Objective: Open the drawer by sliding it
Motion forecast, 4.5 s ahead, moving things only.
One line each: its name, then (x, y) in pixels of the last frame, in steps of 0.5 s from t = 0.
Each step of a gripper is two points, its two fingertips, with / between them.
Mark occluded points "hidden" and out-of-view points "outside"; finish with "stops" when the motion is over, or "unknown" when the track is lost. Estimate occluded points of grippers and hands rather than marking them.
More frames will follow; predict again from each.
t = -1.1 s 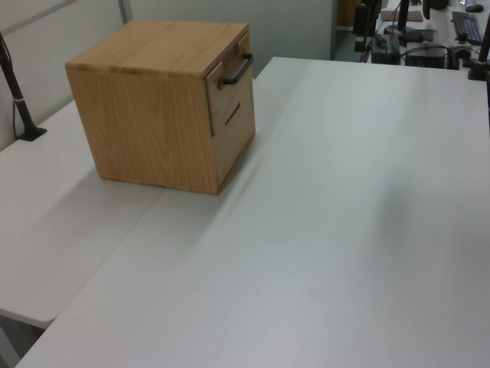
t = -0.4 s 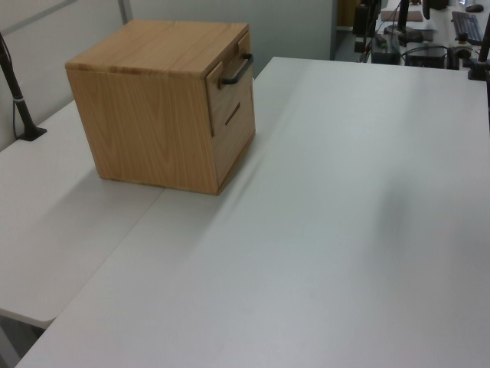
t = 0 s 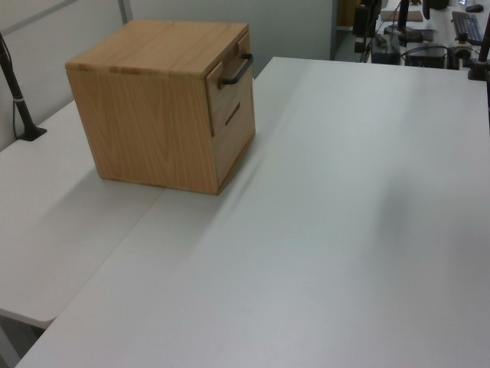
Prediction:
wooden drawer with black handle: (182, 79) (182, 79) (182, 79) (182, 79) (184, 79) (189, 80) (206, 82) (254, 87) (276, 90) (281, 90)
gripper: (368, 39)/(359, 53) (343, 38)/(319, 44) (298, 53)/(268, 41) (269, 72)/(243, 55) (257, 80)/(239, 68) (248, 74)/(243, 70) (263, 75)/(258, 72) (321, 81)/(315, 80) (351, 83)/(344, 83) (378, 75)/(346, 78)

